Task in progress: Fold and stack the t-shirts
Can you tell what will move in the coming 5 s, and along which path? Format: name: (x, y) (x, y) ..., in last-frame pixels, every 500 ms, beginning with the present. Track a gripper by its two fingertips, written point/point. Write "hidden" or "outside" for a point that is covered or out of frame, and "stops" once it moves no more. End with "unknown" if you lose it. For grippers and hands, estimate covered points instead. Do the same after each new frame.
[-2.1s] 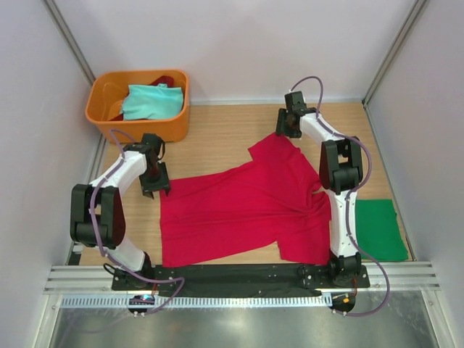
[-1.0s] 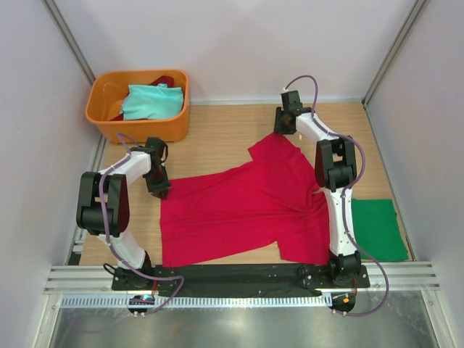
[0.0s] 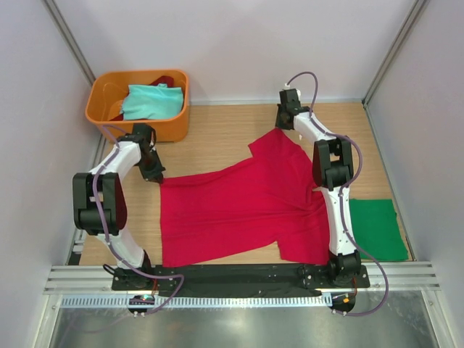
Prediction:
red t-shirt: (252, 206) (253, 196) (253, 189) (253, 187) (252, 185) (251, 185) (251, 184) (251, 184) (251, 184) (242, 185) (237, 186)
robot's left gripper: (162, 182)/(162, 182) (162, 166)/(162, 166) (162, 164)/(162, 164) (163, 161)/(163, 161) (162, 163)/(169, 156) (159, 159)/(169, 150) (165, 158)/(169, 155) (190, 184)/(198, 182) (191, 196)/(198, 192) (172, 194)/(183, 187) (163, 196)/(174, 189)
robot's right gripper: (281, 126)/(281, 126) (290, 108)/(290, 108) (290, 93)/(290, 93) (289, 96)/(289, 96) (288, 97)/(290, 98) (288, 116)/(293, 118) (292, 119)/(297, 120) (301, 155)/(310, 158) (299, 167)/(308, 169) (299, 175)/(308, 177) (305, 226)/(315, 231)

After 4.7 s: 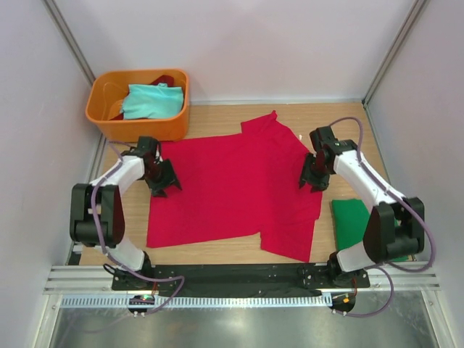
red t-shirt: (237, 186) (237, 186) (237, 186) (237, 186) (237, 186) (237, 186) (237, 187) (237, 188) (236, 185) (236, 179) (236, 175)
robot's left gripper: (168, 195)/(181, 188) (160, 206)/(170, 198) (152, 217)/(160, 208) (149, 229)/(156, 218) (145, 246)/(152, 233) (147, 248)/(151, 239) (148, 245)/(148, 245) (148, 246)/(148, 246) (144, 237)/(144, 237) (141, 225)/(141, 225) (143, 221)/(143, 221)
robot's right gripper: (301, 187)/(311, 191) (307, 236)/(317, 242) (308, 235)/(315, 240) (311, 238)/(311, 238) (312, 237)/(312, 237) (312, 237)/(312, 237) (313, 238)/(313, 238) (318, 233)/(318, 233) (317, 223)/(317, 223) (313, 199)/(313, 199) (311, 193)/(311, 193)

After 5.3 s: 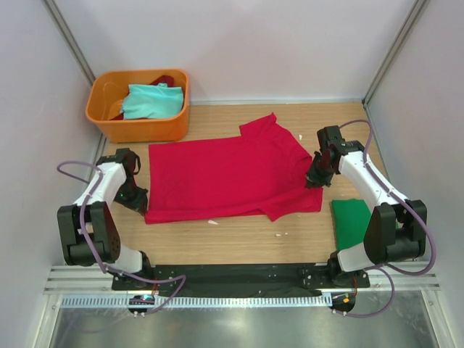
robot's left gripper: (144, 214)/(144, 214) (145, 209)/(145, 209) (146, 205)/(146, 205) (147, 202)/(147, 202) (148, 201)/(148, 201) (138, 199)/(149, 184) (173, 194)/(179, 188) (181, 201)/(185, 198) (176, 207)/(179, 205) (172, 199)/(176, 197) (166, 183)/(174, 179)
robot's right gripper: (308, 186)/(308, 186) (306, 180)/(306, 180) (305, 174)/(305, 174) (306, 174)/(306, 174) (305, 173)/(305, 173) (302, 165)/(307, 168) (267, 172)/(271, 172) (252, 195)/(254, 195) (252, 198)/(254, 198) (251, 191)/(253, 192) (252, 171)/(256, 171)

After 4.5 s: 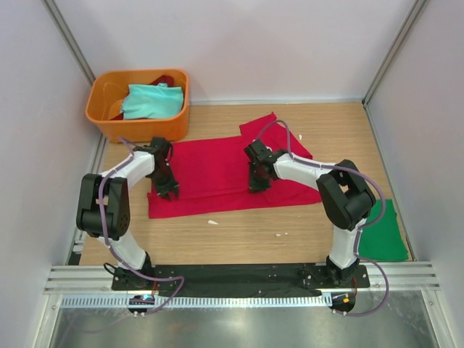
red t-shirt: (236, 170) (236, 170) (236, 170) (235, 169) (234, 166) (235, 170) (239, 180) stops
robot's left gripper: (172, 199)/(176, 197) (166, 183)/(174, 179) (165, 203)/(173, 200) (162, 212)/(170, 208) (166, 215)/(174, 211) (175, 223)/(184, 218) (161, 221)/(172, 214) (145, 181)/(157, 174) (147, 174)/(155, 167) stops
robot's right gripper: (251, 191)/(253, 192) (252, 171)/(256, 171) (289, 184)/(295, 185) (309, 194)/(315, 196) (318, 179)/(324, 182) (321, 173)/(326, 176) (319, 204)/(326, 208) (306, 131)/(317, 138) (285, 123)/(291, 126) (280, 135)/(284, 136) (276, 134)/(282, 135)

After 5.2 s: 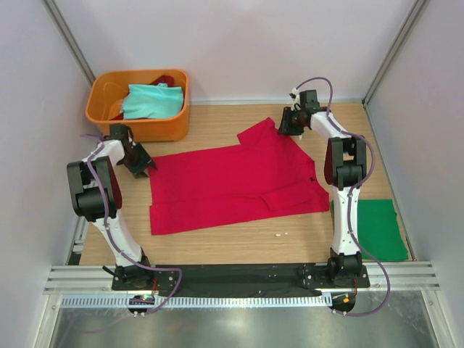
robot's left gripper: (149, 175)/(156, 169) (148, 175)/(155, 169) (145, 176)/(153, 168) (145, 174)/(154, 166) (145, 170)/(152, 162) (141, 160)/(146, 156) (147, 155)/(152, 152) (145, 154)/(150, 152) (145, 164)/(154, 160) (145, 167)/(153, 164) (151, 164)/(151, 164)

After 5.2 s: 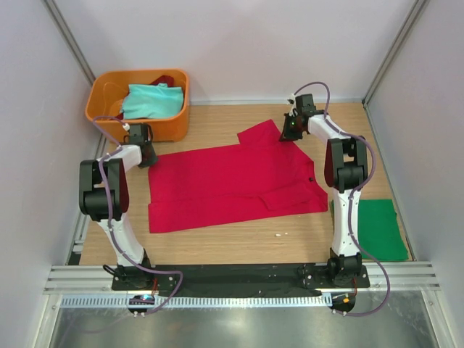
red t-shirt: (239, 182) (239, 183) (239, 187) (239, 192) (239, 194) (239, 195) (238, 190) (238, 189) (239, 191) stops
robot's left gripper: (151, 164)/(151, 164) (150, 168)/(150, 168) (150, 172)/(150, 172) (149, 182)/(149, 182) (148, 186)/(148, 186) (149, 190)/(149, 190) (148, 170)/(148, 170) (148, 168)/(148, 168) (149, 178)/(149, 178) (150, 183)/(150, 183) (149, 186)/(150, 186)
robot's right gripper: (280, 140)/(280, 140) (284, 132)/(284, 132) (289, 137)/(289, 137) (300, 155)/(300, 155) (303, 159)/(303, 159) (304, 161)/(304, 161) (300, 142)/(300, 142) (297, 142)/(297, 142) (303, 153)/(303, 153) (303, 159)/(303, 159) (303, 163)/(303, 163)

